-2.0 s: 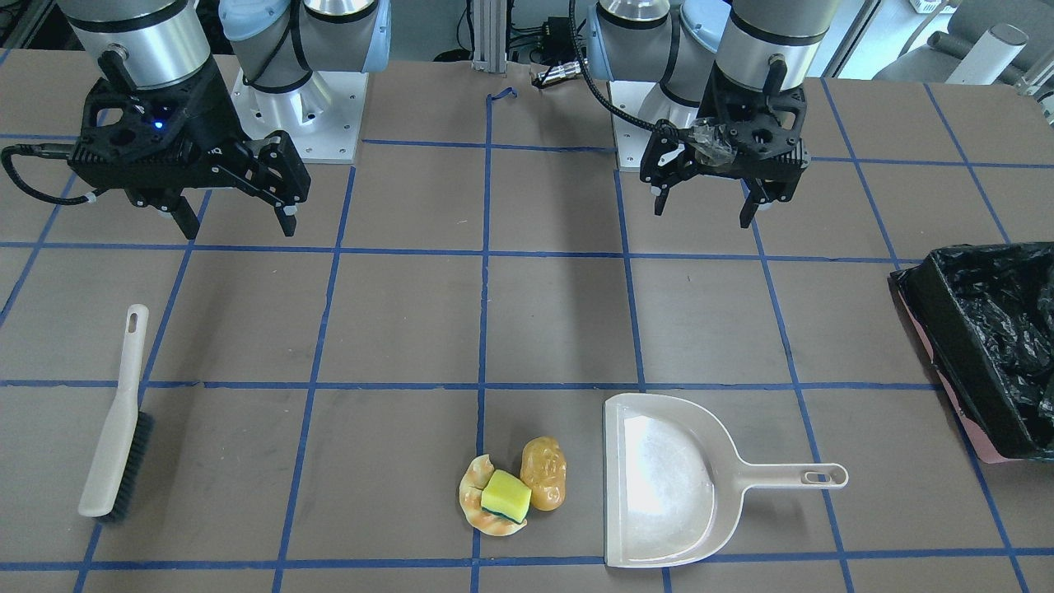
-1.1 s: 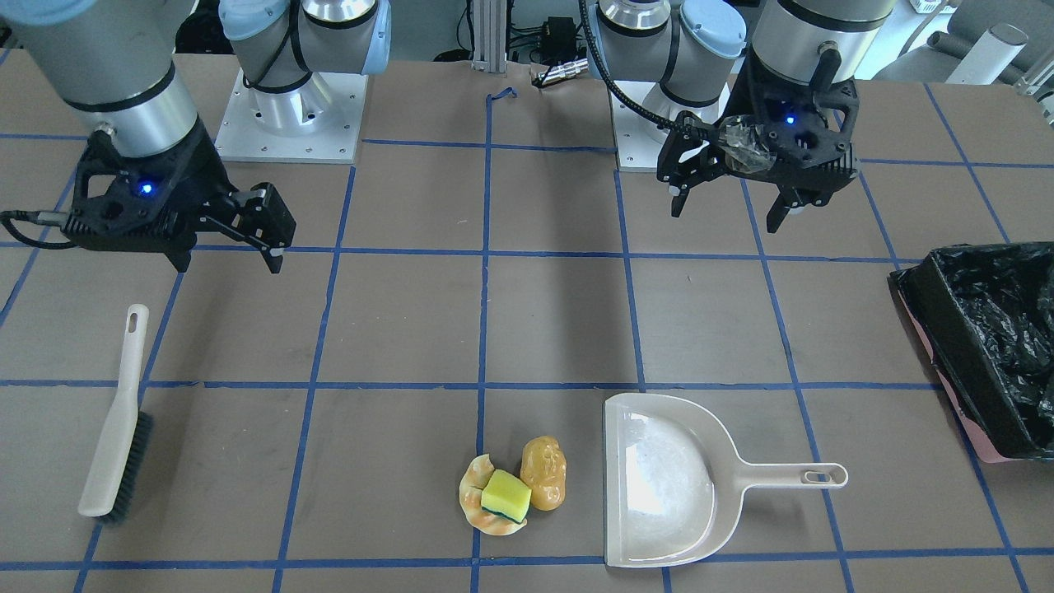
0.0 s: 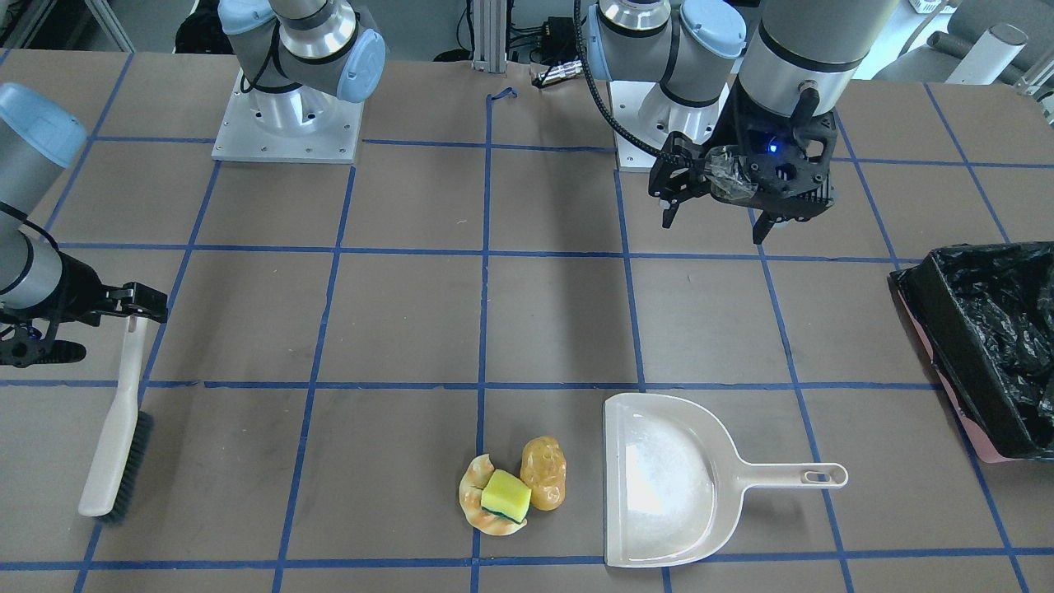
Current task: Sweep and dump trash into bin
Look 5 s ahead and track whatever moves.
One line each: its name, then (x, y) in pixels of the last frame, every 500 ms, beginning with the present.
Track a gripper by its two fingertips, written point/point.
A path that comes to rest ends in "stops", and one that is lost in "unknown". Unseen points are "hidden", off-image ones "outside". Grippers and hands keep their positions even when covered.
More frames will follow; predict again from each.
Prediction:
white hand brush: (119, 420) (117, 420) (116, 421) (114, 421) (159, 426) (228, 431) (358, 424) (400, 432) (428, 442) (455, 447) (480, 443)
yellow-green sponge: (506, 496) (506, 496) (506, 496) (506, 496) (506, 496) (506, 496) (506, 496) (506, 496) (506, 496) (512, 496) (530, 498)
curved croissant: (486, 499) (486, 499) (486, 499) (486, 499) (486, 499) (486, 499) (486, 499) (486, 499) (487, 499) (494, 500) (514, 501)
robot's left gripper: (749, 239)/(667, 224) (746, 268)/(669, 254) (735, 297)/(689, 286) (751, 354)/(706, 340) (827, 422)/(756, 379) (824, 463)/(783, 402) (831, 500)/(807, 437) (818, 510)/(797, 448) (810, 509)/(791, 448) (803, 501)/(787, 450) (796, 486)/(789, 462)
robot's right gripper: (164, 318)/(101, 320) (172, 326)/(113, 328) (170, 334)/(121, 335) (155, 338)/(135, 338) (155, 337)/(137, 338) (252, 329)/(231, 329) (377, 323)/(359, 322) (455, 332)/(438, 330) (468, 342)/(451, 338) (474, 353)/(457, 350) (497, 347)/(480, 344)

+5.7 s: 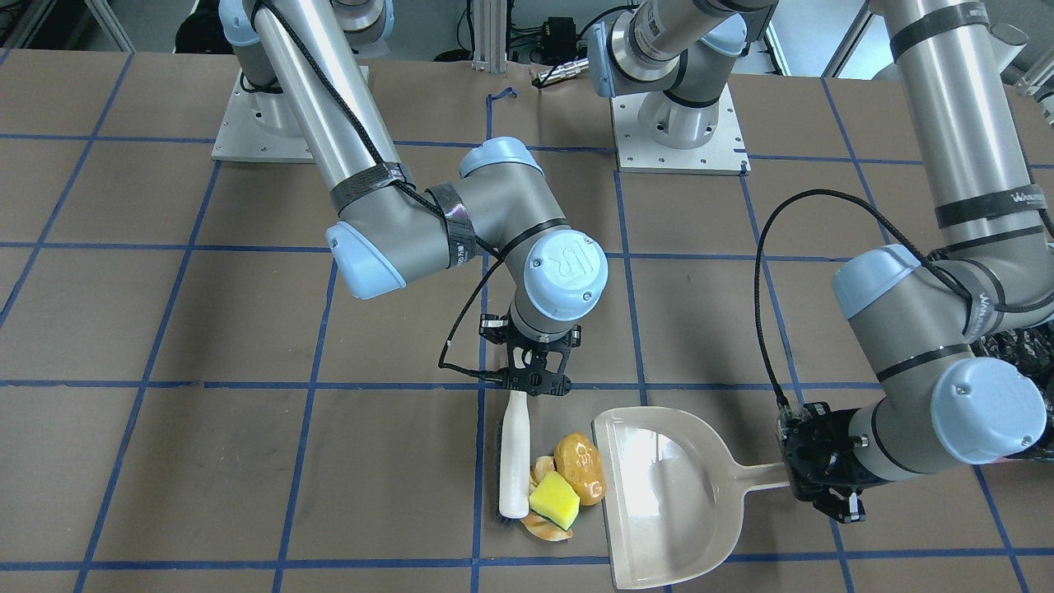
white hand brush: (516, 438) (550, 428) (584, 421) (619, 421) (585, 425) (436, 437) (288, 450) (227, 446) (179, 440) (131, 434) (119, 433)
white dustpan: (688, 493) (688, 493) (688, 493) (688, 493) (702, 492) (737, 489) (773, 486) (855, 429) (945, 364) (1034, 298) (1052, 293)
yellow-green sponge: (555, 501) (585, 506) (616, 515) (653, 533) (691, 543) (732, 541) (774, 539) hidden hidden hidden hidden
orange-brown potato: (578, 468) (610, 465) (640, 463) (670, 465) (701, 464) (734, 459) (766, 454) hidden hidden hidden hidden
curved croissant: (542, 502) (571, 486) (604, 479) (645, 492) (682, 499) (715, 494) (747, 490) (835, 431) (931, 363) (1028, 295) hidden
robot's left gripper: (793, 485)/(786, 461) (792, 485)/(785, 461) (792, 486)/(785, 461) (792, 486)/(784, 461) (791, 483)/(784, 459) (801, 484)/(793, 460) (874, 469)/(862, 445) (1013, 396)/(999, 373) outside outside outside
robot's right gripper: (530, 345)/(514, 343) (558, 336)/(542, 334) (587, 337)/(570, 336) (622, 336)/(605, 336) (626, 335)/(609, 335) (524, 356)/(505, 355) (339, 361)/(319, 358) (195, 319)/(175, 317) (148, 330)/(130, 330) (159, 348)/(141, 348) (158, 351)/(140, 351)

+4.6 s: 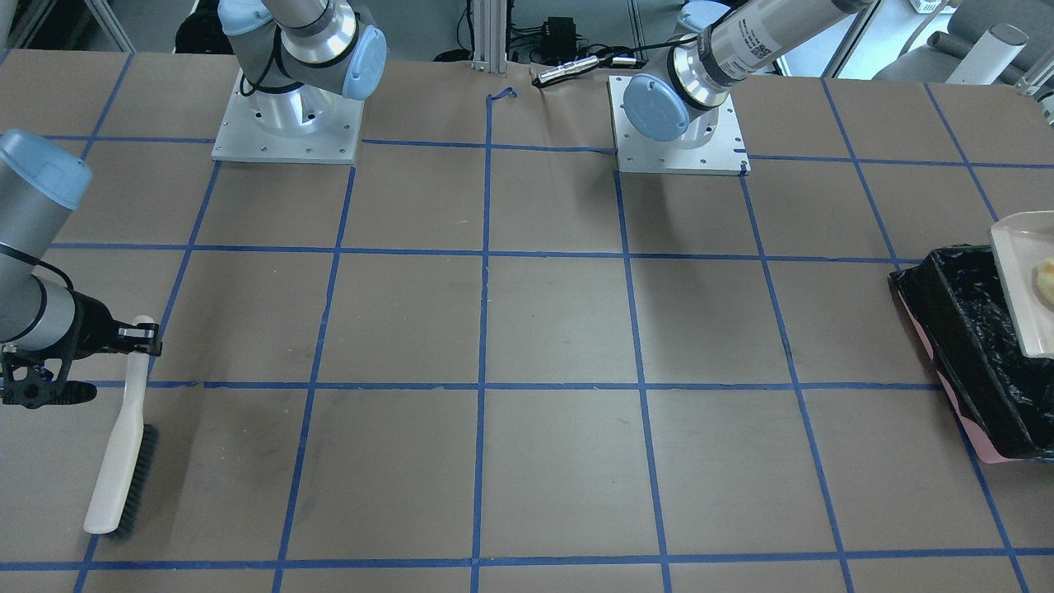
white dustpan: (1052, 285) (1052, 294) (1051, 300) (1051, 305) (1051, 310) (1051, 315) (1051, 321) (1052, 331) (1052, 335) (1049, 333) (1032, 342)
curved croissant: (1047, 282) hidden hidden (987, 328) stops
robot's right gripper: (160, 350)/(142, 350) (156, 350)/(138, 350) (156, 349)/(138, 349) (154, 346)/(135, 345) (153, 345)/(134, 345) (155, 344)/(131, 344) (155, 344)/(112, 343) (113, 314)/(36, 312) (146, 227)/(47, 227) (289, 182)/(193, 184) (319, 191)/(227, 197)

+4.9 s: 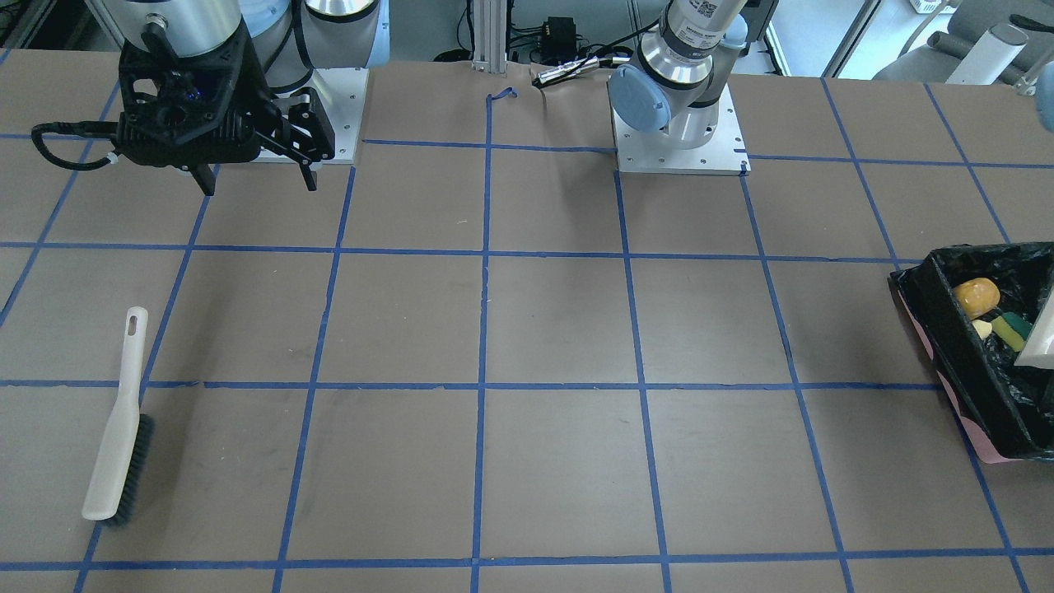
white dustpan: (1046, 333) (990, 371) (934, 409) (857, 441) (756, 466) (686, 483) (698, 477) stops
robot's left gripper: outside outside outside (980, 464)/(969, 437) (837, 491)/(831, 464) (793, 493)/(788, 468) (804, 485)/(799, 460) (798, 483)/(793, 459) (803, 485)/(797, 457) (799, 502)/(783, 432) (766, 470)/(735, 398)
robot's right gripper: (312, 186)/(219, 191) (335, 207)/(244, 216) (335, 216)/(243, 226) (337, 218)/(246, 228) (337, 218)/(246, 227) (336, 207)/(244, 216) (336, 204)/(244, 215) (334, 200)/(243, 209) (330, 190)/(239, 198) stops

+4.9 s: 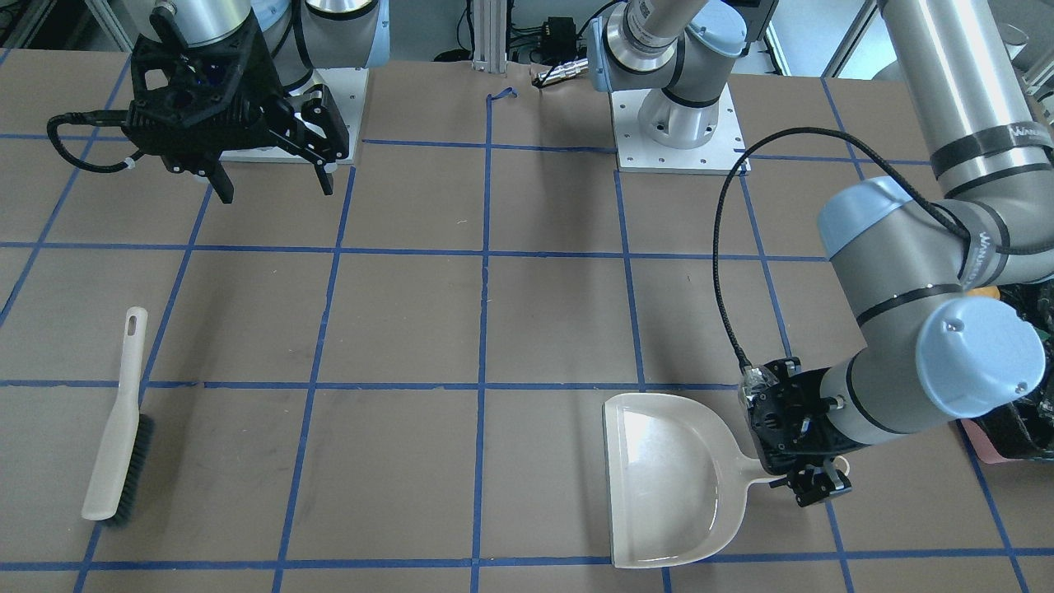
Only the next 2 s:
robot's left gripper: (772, 480)/(746, 409) (749, 422)/(698, 356) (752, 305)/(676, 260) (773, 229)/(686, 203) (763, 218)/(676, 196)

